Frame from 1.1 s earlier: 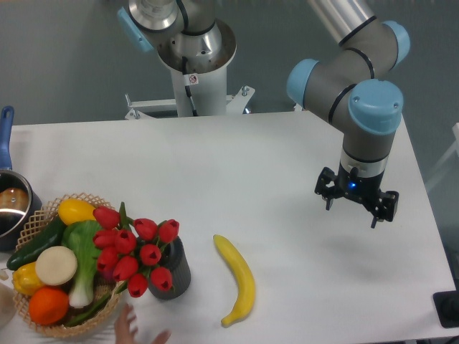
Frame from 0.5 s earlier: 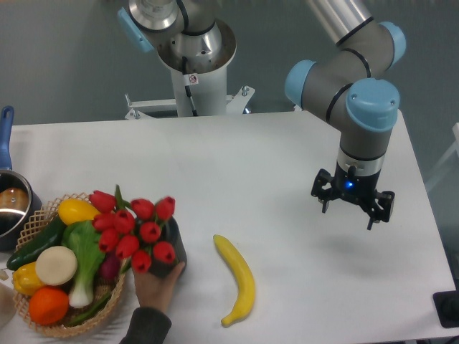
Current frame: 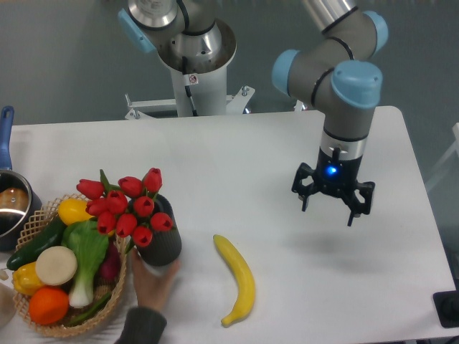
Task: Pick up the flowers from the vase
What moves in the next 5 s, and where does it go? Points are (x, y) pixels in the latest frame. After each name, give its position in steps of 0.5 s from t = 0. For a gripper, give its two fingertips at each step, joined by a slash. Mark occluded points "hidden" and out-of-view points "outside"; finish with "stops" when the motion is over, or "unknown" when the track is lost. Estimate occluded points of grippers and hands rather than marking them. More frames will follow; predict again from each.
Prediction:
red tulip bouquet: (128, 211) (128, 211) (128, 211) (128, 211) (128, 212) (128, 215) (131, 214) (132, 206) (146, 185) (191, 159) (270, 159)
gripper: (349, 220)/(308, 207) (316, 228)/(274, 210) (254, 239)/(216, 211) (199, 208)/(166, 178) (157, 225)/(130, 191) (135, 225)/(135, 225) (141, 227)/(141, 227) (135, 218)/(135, 218) (137, 198)/(137, 198) (169, 185)/(169, 185) (271, 179)/(271, 179)

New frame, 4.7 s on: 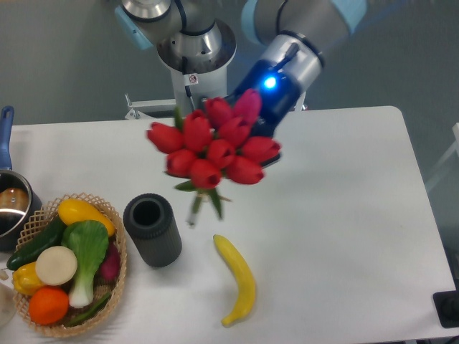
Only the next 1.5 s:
red tulip bouquet: (212, 150) (299, 163) (356, 182) (369, 201)
gripper: (197, 180)/(197, 180) (306, 181)/(304, 180) (354, 203)/(354, 203) (370, 208)/(370, 208)

